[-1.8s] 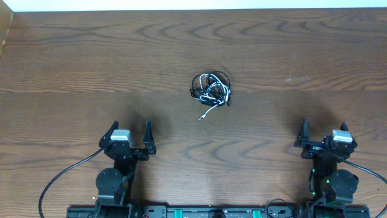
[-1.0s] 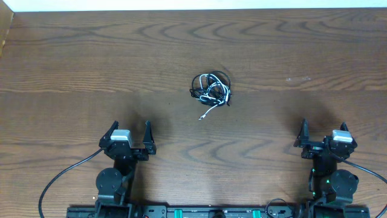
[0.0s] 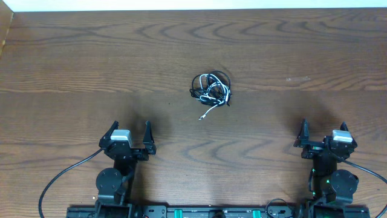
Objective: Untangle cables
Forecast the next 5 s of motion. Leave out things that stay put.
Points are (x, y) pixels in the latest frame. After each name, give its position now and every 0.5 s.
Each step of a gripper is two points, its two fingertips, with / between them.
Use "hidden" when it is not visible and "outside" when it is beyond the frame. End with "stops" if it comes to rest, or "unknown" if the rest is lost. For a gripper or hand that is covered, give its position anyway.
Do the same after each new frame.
robot's left gripper: (121, 118)/(151, 122) (121, 118)/(151, 122) (121, 118)/(151, 122) (121, 118)/(151, 122) (121, 118)/(151, 122) (122, 118)/(153, 122) (135, 118)/(163, 127) (147, 109)/(173, 120) (156, 101)/(180, 113) (157, 99)/(181, 113) (161, 103)/(184, 118)

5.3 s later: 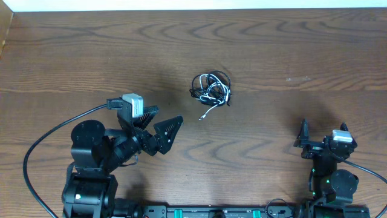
black cable: (211, 89) (211, 89) (211, 89) (211, 89) (211, 89) (211, 89) (212, 88) (217, 90) (224, 105) (222, 102) (218, 97)
white cable: (214, 93) (214, 93) (214, 93) (214, 93) (214, 93) (214, 92) (214, 92) (217, 99) (225, 113) (225, 111) (224, 108)
robot's left gripper: (161, 103)/(183, 118) (159, 102)/(178, 98) (186, 98)/(205, 88) (199, 102)/(224, 98) (210, 96)/(236, 95) (215, 92)/(239, 93) (224, 94)/(229, 94) (220, 88)/(221, 88) (212, 102)/(241, 107) (208, 113)/(236, 112) (222, 112)/(224, 111)

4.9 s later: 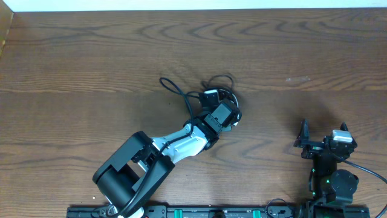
black cable: (218, 97) (219, 96) (220, 97) (206, 99) stops
white cable: (224, 107) (225, 110) (218, 111) (207, 112) stops
robot's left gripper: (220, 113)/(225, 112) (222, 109)/(224, 109) (210, 105)/(217, 109) (189, 94)/(217, 107) (162, 129)/(187, 110) (169, 144)/(179, 135) (188, 129)/(189, 129) (181, 115)/(195, 104) (179, 132)/(198, 121) (183, 117)/(199, 108) (192, 113)/(193, 112)

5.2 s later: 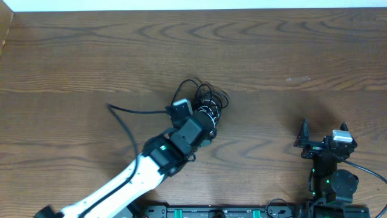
black cable: (204, 101) (204, 101) (204, 100) (205, 101) (211, 102) (215, 102) (209, 105) (207, 105) (211, 96) (221, 76) (226, 73)
white cable: (206, 113) (206, 113) (205, 113) (206, 114) (209, 116) (209, 116) (203, 119) (202, 118) (207, 110) (222, 90) (227, 87)
robot's left gripper: (203, 125)/(205, 124) (187, 120)/(188, 120) (188, 124)/(198, 119) (190, 122)/(201, 117) (194, 121)/(195, 120) (200, 102)/(201, 102) (189, 108)/(191, 108) (188, 110)/(190, 111) (193, 109)/(194, 108) (214, 93)/(214, 92) (218, 90)/(219, 89)
robot's right gripper: (306, 120)/(341, 124) (306, 120)/(341, 124) (306, 120)/(341, 124) (306, 120)/(341, 124) (306, 120)/(341, 124) (306, 120)/(341, 124) (306, 120)/(341, 124) (306, 120)/(341, 124) (298, 120)/(331, 122) (289, 121)/(290, 128) (275, 132)/(274, 132)

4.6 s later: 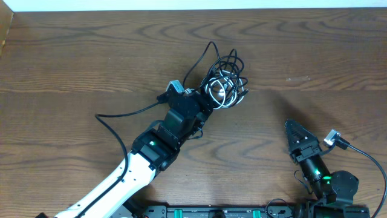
black cable: (222, 76) (227, 73) (241, 81) (250, 89) (252, 90) (252, 90) (255, 95) (246, 94) (240, 94) (246, 98) (249, 101)
white cable: (223, 90) (228, 86) (237, 94) (243, 100) (245, 101) (245, 101) (249, 106) (242, 103) (237, 102) (242, 107) (245, 111)
robot's left gripper: (215, 94)/(216, 93) (219, 89)/(220, 88) (228, 94)/(228, 94) (236, 95)/(237, 95) (236, 95)/(237, 95) (237, 97)/(238, 97) (241, 102)/(242, 101) (224, 103)/(225, 102) (229, 102)/(229, 101) (232, 105)/(232, 104) (239, 112)/(240, 111)
robot's right gripper: (289, 121)/(288, 129) (274, 132)/(273, 133) (279, 128)/(278, 128) (262, 139)/(260, 135) (259, 133)/(257, 133) (260, 120)/(257, 126) (259, 117)/(256, 123) (255, 119)/(252, 126) (252, 125)/(250, 135) (255, 123)/(252, 132) (255, 122)/(253, 128)

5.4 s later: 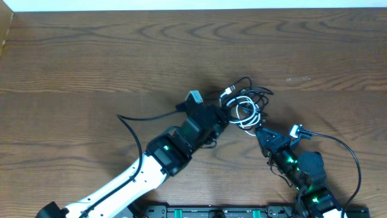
black cable: (246, 102) (209, 91) (207, 94) (235, 104) (245, 104) (252, 110) (254, 112) (254, 111) (254, 109) (257, 98) (259, 91)
white cable: (243, 111) (208, 104) (204, 101) (229, 111) (239, 111) (245, 119) (250, 121) (254, 120) (259, 119) (258, 98) (258, 85)
robot's left gripper: (234, 108)/(234, 107) (194, 92)/(195, 91) (200, 91)/(201, 91) (228, 101)/(229, 101) (236, 100)/(237, 100) (243, 109)/(244, 109) (251, 117)/(252, 118) (219, 113)/(244, 117) (212, 121)/(237, 121) (214, 123)/(238, 123) (234, 125)/(262, 132)
robot's right gripper: (256, 127)/(256, 127) (276, 124)/(276, 124) (281, 119)/(282, 123) (262, 120)/(265, 119) (256, 125)/(259, 124) (258, 123)/(260, 123) (260, 123)/(260, 123) (265, 123)/(265, 123) (277, 108)/(277, 108) (290, 73)/(290, 73) (268, 64)/(268, 64)

